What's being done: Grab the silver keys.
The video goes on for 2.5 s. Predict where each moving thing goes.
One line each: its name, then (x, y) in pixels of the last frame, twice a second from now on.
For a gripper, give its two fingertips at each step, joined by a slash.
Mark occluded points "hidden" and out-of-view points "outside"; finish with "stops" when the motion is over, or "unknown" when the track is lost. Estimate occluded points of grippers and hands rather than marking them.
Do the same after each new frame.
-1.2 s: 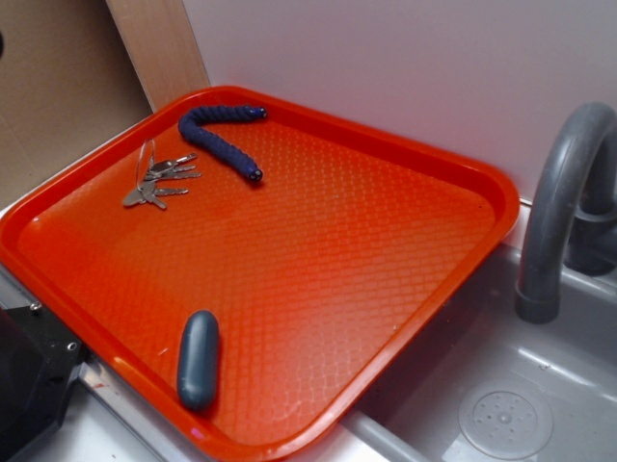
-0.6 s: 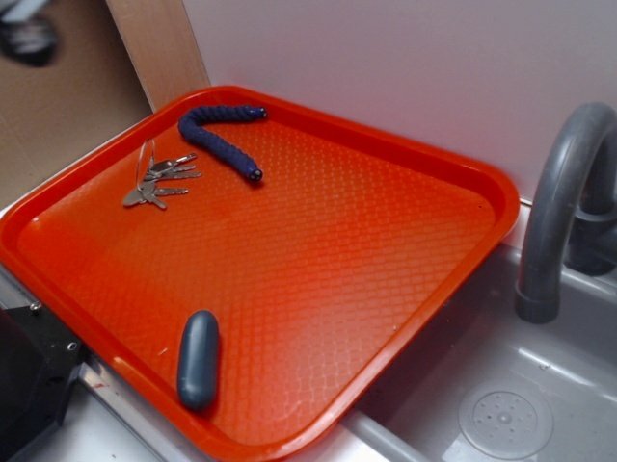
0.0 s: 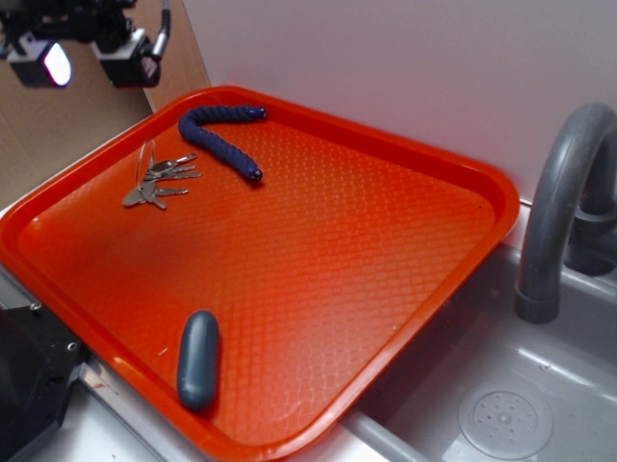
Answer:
silver keys on a wire ring: (158, 179) (158, 179) (158, 179) (127, 121) (95, 63) (70, 16)
robot's right gripper: (61, 79)/(131, 78) (93, 134)/(157, 133) (137, 157)/(174, 157) (141, 162)/(156, 164) (94, 75)/(103, 78) outside

